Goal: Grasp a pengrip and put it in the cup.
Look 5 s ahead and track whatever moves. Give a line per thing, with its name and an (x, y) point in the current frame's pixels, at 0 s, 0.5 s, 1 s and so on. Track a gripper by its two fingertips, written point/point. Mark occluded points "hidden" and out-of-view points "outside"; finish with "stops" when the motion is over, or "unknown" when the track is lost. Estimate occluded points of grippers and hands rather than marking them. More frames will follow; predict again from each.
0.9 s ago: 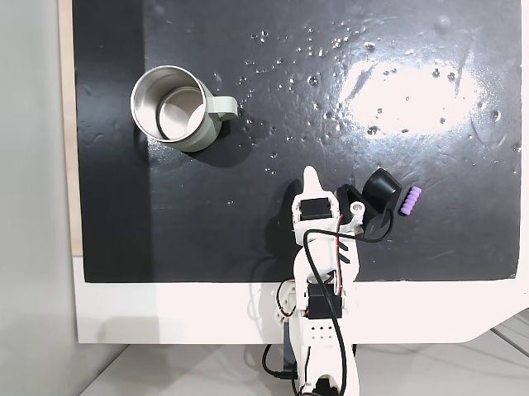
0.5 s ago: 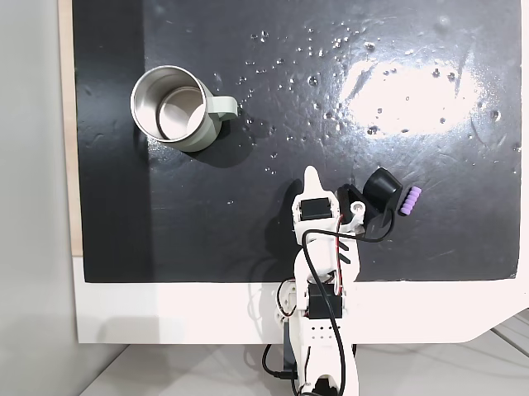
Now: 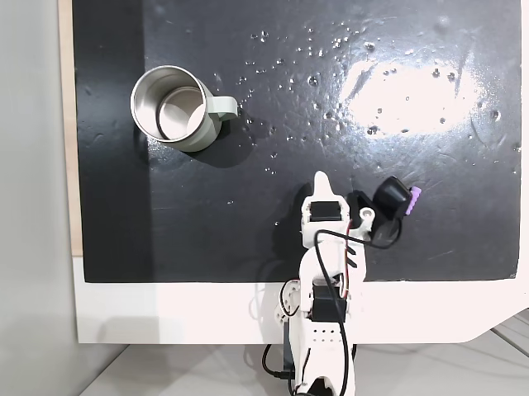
purple pen grip: (411, 200) (411, 200) hidden (411, 200) (411, 200) hidden hidden (403, 204) (390, 175) (340, 141) (279, 123)
gripper: (325, 173)/(325, 173) (382, 182)/(382, 182) (430, 180)/(430, 180) (436, 184)/(441, 183) (428, 189)/(449, 185) (408, 202)/(430, 200) (402, 205)/(421, 202) (404, 212)/(405, 212) (410, 199)/(411, 198) (346, 142)/(347, 142) (266, 111)/(266, 110)

